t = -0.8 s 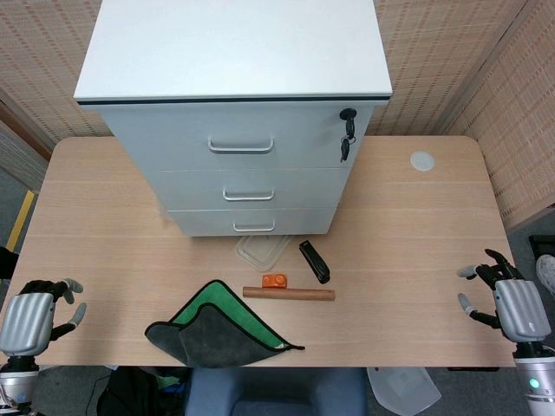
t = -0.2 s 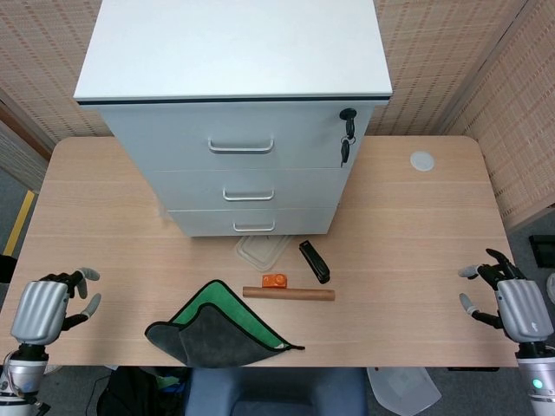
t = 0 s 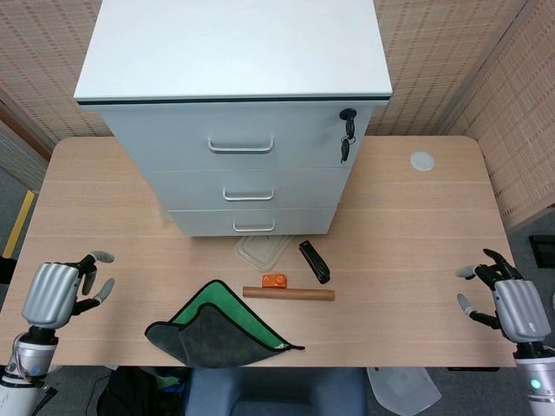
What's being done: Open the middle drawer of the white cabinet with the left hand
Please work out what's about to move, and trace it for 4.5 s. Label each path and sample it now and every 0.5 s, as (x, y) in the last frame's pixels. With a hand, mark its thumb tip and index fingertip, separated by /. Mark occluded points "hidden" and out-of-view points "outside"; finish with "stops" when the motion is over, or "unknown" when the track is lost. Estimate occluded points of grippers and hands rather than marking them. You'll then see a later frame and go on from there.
white drawer with handle: (247, 189) (247, 189) (247, 189) (247, 189) (247, 192) (246, 200) (246, 210) (245, 219) stops
left robot hand: (113, 280)/(113, 259) (158, 245)/(169, 224) (199, 220)/(216, 198) (223, 211)/(239, 192) (225, 215)/(240, 199) (223, 230)/(239, 215) (221, 251)/(238, 237) (221, 273)/(238, 259) (211, 273)/(228, 259) (148, 281)/(156, 281)

